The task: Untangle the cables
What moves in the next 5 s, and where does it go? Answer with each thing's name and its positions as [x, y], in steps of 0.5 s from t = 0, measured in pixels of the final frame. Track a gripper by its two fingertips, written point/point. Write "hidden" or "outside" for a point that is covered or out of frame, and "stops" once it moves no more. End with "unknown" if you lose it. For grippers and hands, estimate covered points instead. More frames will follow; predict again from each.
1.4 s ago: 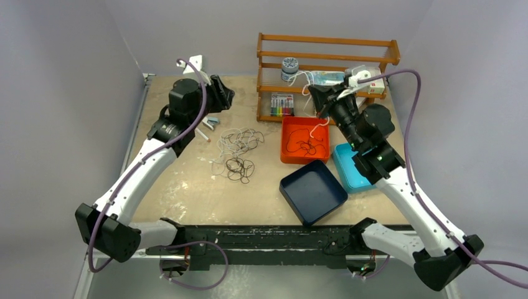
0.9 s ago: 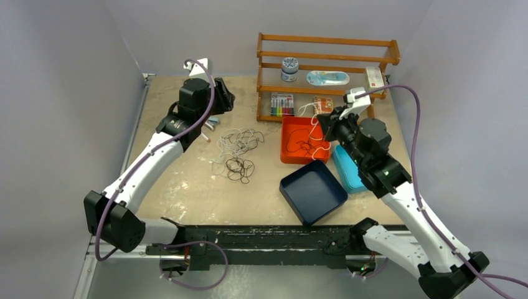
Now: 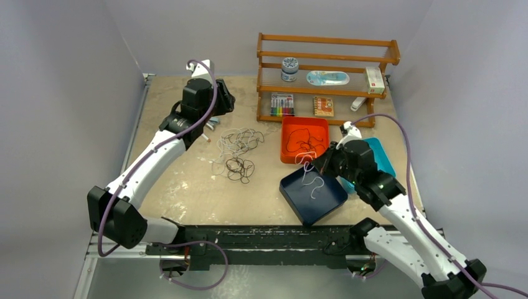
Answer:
dark blue tray: [314, 192] [304, 189] [294, 185] [286, 183] stops
white cable: [309, 172] [298, 172] [288, 173] [280, 172] [283, 169] [279, 182] [274, 190] stops
robot's left gripper: [224, 100]/[234, 98] [223, 102]/[233, 100] [221, 102]/[231, 101] [216, 102]/[226, 100] [216, 105]/[226, 103] [217, 105]/[227, 103] [214, 114]/[226, 113] [221, 131]/[231, 129] [228, 129]/[238, 122] [230, 127]/[239, 117] [227, 125]/[236, 114]
robot's right gripper: [314, 161]/[314, 161] [306, 182]/[306, 182] [293, 179]/[293, 179] [272, 161]/[272, 161] [283, 162]/[283, 162] [287, 184]/[287, 184] [283, 157]/[292, 154] [279, 142]/[288, 139] [281, 143]/[290, 141] [285, 141]/[294, 139] [285, 141]/[294, 138]

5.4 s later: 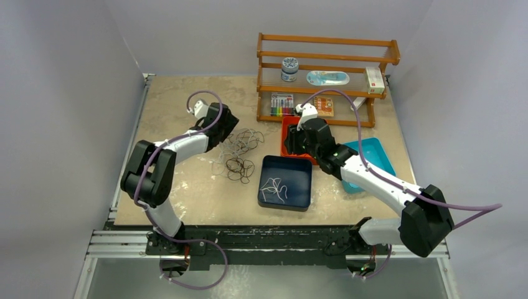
white cable: [230, 148] [230, 148] [230, 147] [229, 142] [229, 126] [232, 112] [236, 98] [231, 76] [211, 66] [210, 69] [219, 83]
robot's left gripper: [227, 130]/[236, 119] [230, 133]/[238, 123] [231, 122]/[233, 119] [233, 106]/[233, 105] [242, 82]/[242, 81] [244, 70]/[244, 70] [241, 43]/[242, 43] [241, 20]/[242, 19] outside outside [221, 13]/[222, 13]
robot's right gripper: [285, 142]/[294, 139] [285, 142]/[294, 139] [286, 141]/[295, 139] [281, 133]/[295, 128] [258, 121]/[272, 107] [234, 106]/[243, 90] [227, 92]/[229, 90] [227, 107]/[230, 102] [227, 131]/[229, 126] [236, 138]/[240, 130] [251, 114]/[262, 97]

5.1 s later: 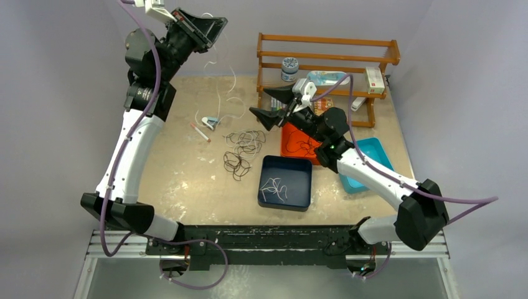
white cable: [219, 88] [233, 92] [227, 97] [227, 97] [232, 92] [260, 71] [271, 88] [277, 116] [283, 144] [282, 164] [280, 172]
robot's left gripper: [224, 19]/[225, 18] [237, 32]/[237, 32] [237, 32]/[237, 32] [238, 34]/[238, 34] [238, 36]/[239, 36] [231, 49]/[238, 47] [222, 79]/[233, 75] [215, 92]/[227, 88] [216, 93]/[228, 89] [214, 98]/[226, 93] [214, 100]/[226, 95]
robot's right gripper: [250, 107]/[262, 89] [240, 89]/[252, 67] [228, 79]/[236, 64] [224, 73]/[231, 61] [227, 68]/[227, 68] [253, 54]/[253, 54] [275, 62]/[275, 62] [282, 101]/[282, 101] [282, 127]/[282, 127] [280, 146]/[280, 146] [280, 155]/[280, 154]

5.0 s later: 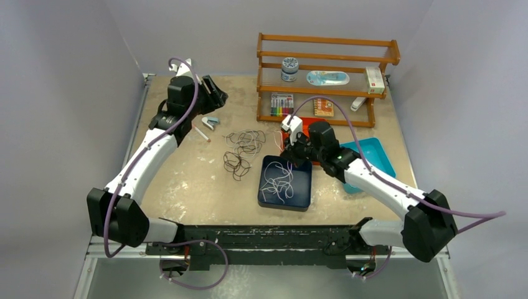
white cable: [280, 173] [280, 178] [280, 184] stops
robot's left gripper: [214, 100]/[226, 95] [214, 100]/[226, 95] [215, 101]/[227, 96] [215, 103]/[227, 98] [210, 106]/[225, 100] [209, 118]/[223, 113] [210, 126]/[224, 121] [230, 137]/[244, 135] [241, 140]/[250, 140] [246, 140]/[254, 140] [248, 139]/[256, 139]
robot's right gripper: [280, 155]/[280, 155] [276, 169]/[276, 169] [275, 184]/[275, 184] [280, 185]/[285, 182] [278, 168]/[291, 162] [263, 182]/[267, 177] [272, 185]/[274, 183] [271, 161]/[277, 157] [280, 154]/[285, 151] stops

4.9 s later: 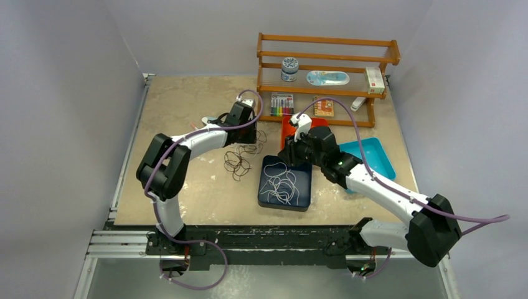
white cable: [246, 141] [246, 141] [246, 141] [245, 138] [243, 123] [243, 104] [240, 83] [232, 71] [222, 74] [218, 79] [223, 80]
robot's left gripper: [248, 139]/[256, 139] [249, 139]/[256, 140] [252, 137]/[252, 137] [246, 119]/[247, 119] [245, 89]/[246, 90] [244, 62]/[246, 62] [235, 26]/[237, 26] outside outside outside outside
robot's right gripper: [279, 154]/[284, 151] [279, 154]/[284, 151] [279, 154]/[284, 150] [277, 141]/[286, 136] [261, 135]/[270, 127] [234, 115]/[242, 103] [231, 122]/[237, 113] [232, 130]/[236, 125] [239, 145]/[244, 138] [246, 142]/[252, 134] [253, 135]/[262, 123]

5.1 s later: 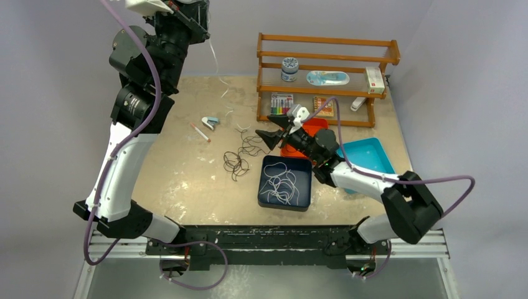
white cable: [224, 79] [217, 78] [223, 80] [225, 82] [226, 84] [233, 83] [252, 96] [277, 133] [281, 152] [284, 176] [285, 181]
robot's left gripper: outside [206, 1]/[207, 1] [206, 1]/[208, 1] [208, 2]/[209, 1] [212, 8]/[213, 8] [194, 33]/[195, 32] [227, 71]/[229, 71] [261, 103]/[262, 103] [274, 136]/[275, 136] [290, 168]/[291, 168] [279, 176]/[282, 177]
robot's right gripper: [256, 129]/[266, 117] [255, 119]/[267, 101] [242, 115]/[250, 95] [223, 101]/[228, 86] [220, 97]/[220, 94] [233, 74]/[233, 74] [253, 81]/[253, 81] [272, 110]/[272, 110] [278, 134]/[278, 134] [294, 157]/[294, 157] [298, 169]/[298, 169]

